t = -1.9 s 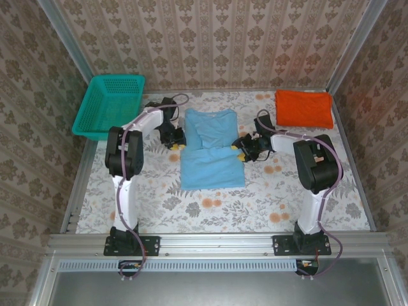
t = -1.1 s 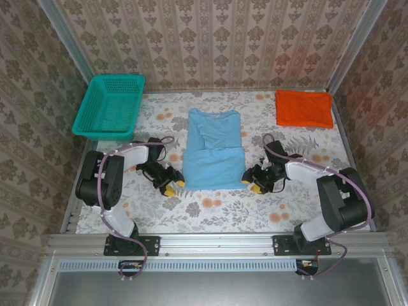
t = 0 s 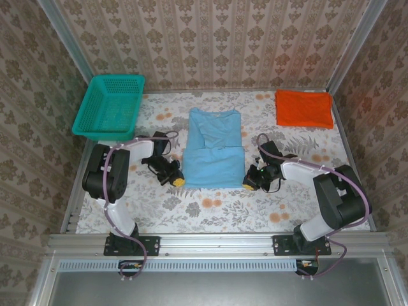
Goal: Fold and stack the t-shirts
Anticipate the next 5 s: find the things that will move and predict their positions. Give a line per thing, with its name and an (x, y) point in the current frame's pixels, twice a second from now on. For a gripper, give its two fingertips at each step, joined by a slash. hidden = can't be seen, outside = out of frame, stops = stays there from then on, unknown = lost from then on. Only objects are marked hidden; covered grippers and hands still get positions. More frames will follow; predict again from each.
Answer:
light blue t-shirt: (214, 149) (213, 161) (213, 154) (212, 143) (212, 140) (212, 140) (211, 149) (210, 154) (210, 157) (207, 154) (207, 154)
robot's left gripper: (183, 184)/(183, 184) (182, 195)/(182, 195) (187, 157)/(187, 157) (189, 124)/(189, 124) (182, 119)/(186, 110) (206, 132)/(211, 129) (193, 163)/(199, 161) (183, 154)/(192, 150) (194, 140)/(199, 138) (185, 138)/(193, 134) (171, 118)/(191, 112)
robot's right gripper: (244, 185)/(244, 185) (244, 192)/(245, 192) (243, 163)/(243, 163) (237, 124)/(237, 124) (240, 111)/(244, 118) (222, 138)/(224, 140) (224, 158)/(225, 159) (222, 151)/(226, 155) (221, 137)/(223, 139) (227, 131)/(230, 135) (228, 126)/(241, 134)

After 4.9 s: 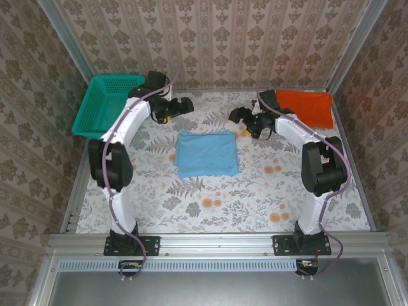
light blue t-shirt: (207, 154) (207, 154) (217, 143) (228, 131) (243, 111) (265, 104) (279, 100) (290, 97) (297, 101) (301, 106) (301, 108)
robot's left gripper: (172, 119)/(191, 112) (161, 143)/(182, 138) (153, 152)/(176, 146) (149, 153)/(171, 147) (149, 148)/(168, 136) (145, 145)/(164, 132) (143, 146)/(162, 132) (142, 146)/(160, 132) (141, 147)/(159, 133) (140, 148)/(159, 134) (142, 132)/(163, 120)
robot's right gripper: (230, 121)/(243, 131) (224, 151)/(237, 155) (222, 151)/(224, 151) (247, 126)/(248, 126) (258, 101)/(259, 101) (280, 93)/(281, 93) (289, 86)/(290, 86) (300, 83)/(301, 83) (313, 88)/(314, 88) (324, 102)/(336, 105) (324, 99)/(344, 106)

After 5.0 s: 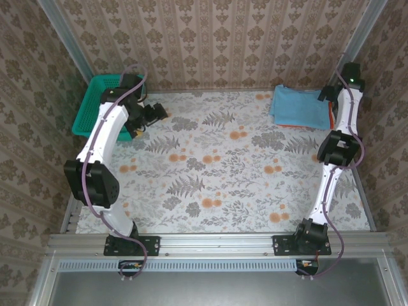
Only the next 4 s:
robot's left gripper: (142, 132)/(163, 120) (133, 119)/(156, 109) (108, 129)/(131, 116) (94, 162)/(117, 151) (107, 164)/(129, 157) (112, 148)/(134, 143) (120, 149)/(142, 147) stops
robot's right gripper: (324, 99)/(345, 106) (298, 80)/(320, 83) (286, 108)/(309, 109) (282, 150)/(304, 153) (278, 147)/(299, 149) (273, 142)/(294, 142) (275, 140)/(296, 140) stops

